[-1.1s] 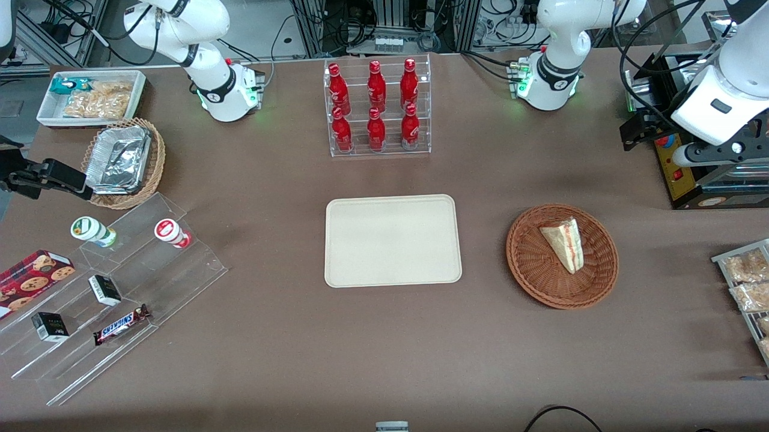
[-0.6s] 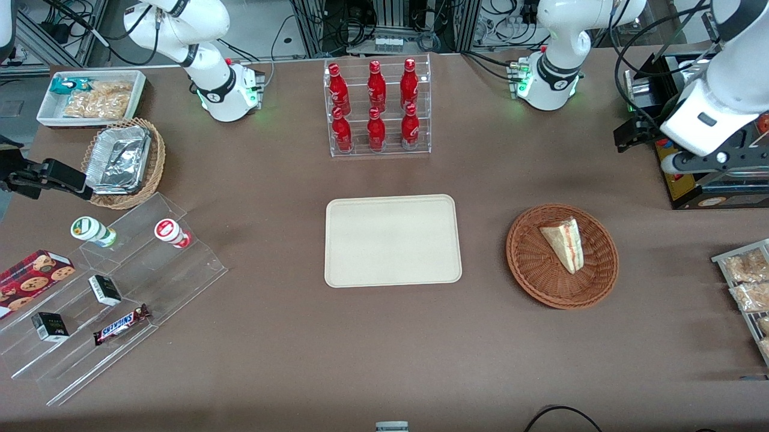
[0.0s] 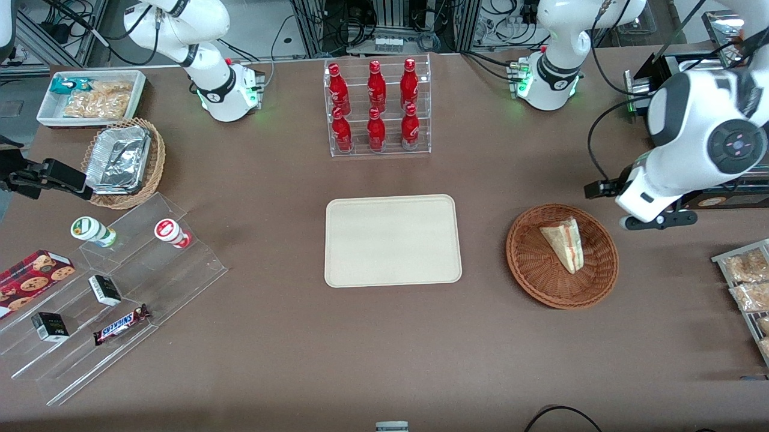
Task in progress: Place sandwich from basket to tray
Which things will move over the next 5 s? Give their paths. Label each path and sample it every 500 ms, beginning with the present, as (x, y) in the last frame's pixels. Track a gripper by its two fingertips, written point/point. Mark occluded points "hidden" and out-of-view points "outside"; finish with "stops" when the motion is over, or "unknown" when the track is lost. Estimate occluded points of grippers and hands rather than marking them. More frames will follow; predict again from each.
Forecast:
wrapped triangular sandwich: (565, 244) (565, 244) (565, 244) (565, 244) (565, 244) (565, 250) (553, 260) (486, 257) (419, 253) (395, 251) (395, 254)
gripper: (593, 194)/(633, 189) (576, 224)/(607, 208) (559, 237)/(588, 221) (553, 239)/(581, 223) (553, 239)/(574, 227) (563, 237)/(568, 235) (549, 243)/(555, 242) (473, 234)/(478, 235) (417, 231)/(422, 231) (394, 231)/(398, 231) (391, 237)/(408, 235)

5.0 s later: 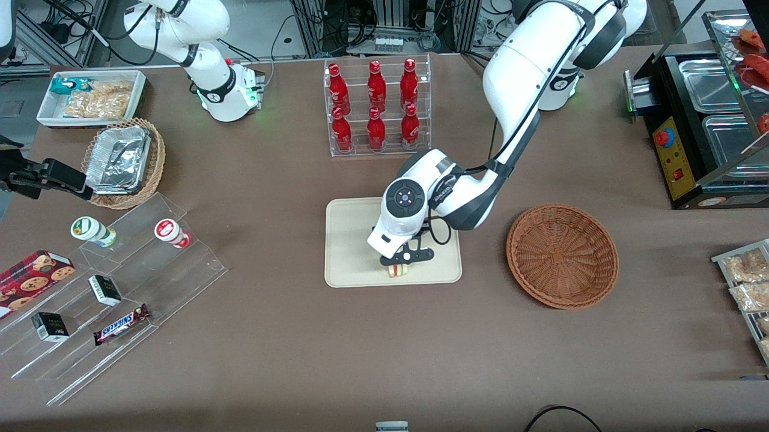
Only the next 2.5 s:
gripper: (391, 238)/(409, 236) (398, 253)/(432, 246) (461, 256)/(500, 245) (580, 211)/(627, 206) (603, 161)/(654, 158) (606, 154)/(656, 151)

